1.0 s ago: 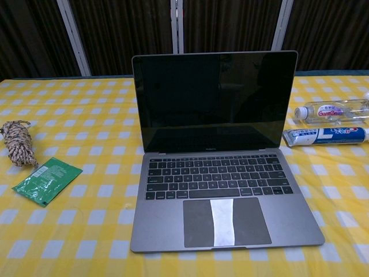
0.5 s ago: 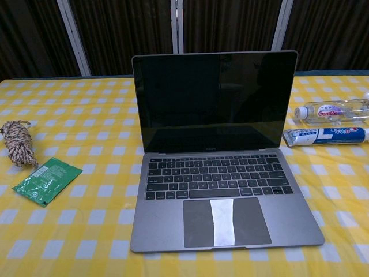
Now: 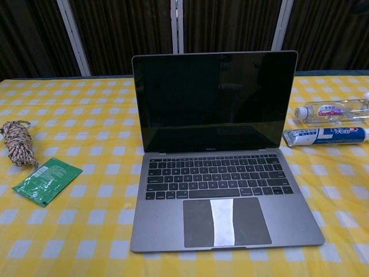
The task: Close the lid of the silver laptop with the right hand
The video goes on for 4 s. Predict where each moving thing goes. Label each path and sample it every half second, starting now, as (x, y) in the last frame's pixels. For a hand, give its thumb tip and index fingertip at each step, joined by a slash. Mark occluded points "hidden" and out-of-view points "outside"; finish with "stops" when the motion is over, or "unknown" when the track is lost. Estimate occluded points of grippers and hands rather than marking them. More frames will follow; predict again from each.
silver laptop: (219, 155) (219, 155) (219, 155) (220, 162) (222, 181) (223, 196) (223, 201) stops
right robot hand: outside (292, 12)/(245, 16) (269, 35)/(228, 42) (264, 51)/(223, 67) (271, 84)/(225, 106) (280, 152)/(233, 172) (291, 186)/(243, 197) (298, 175)/(243, 182) outside

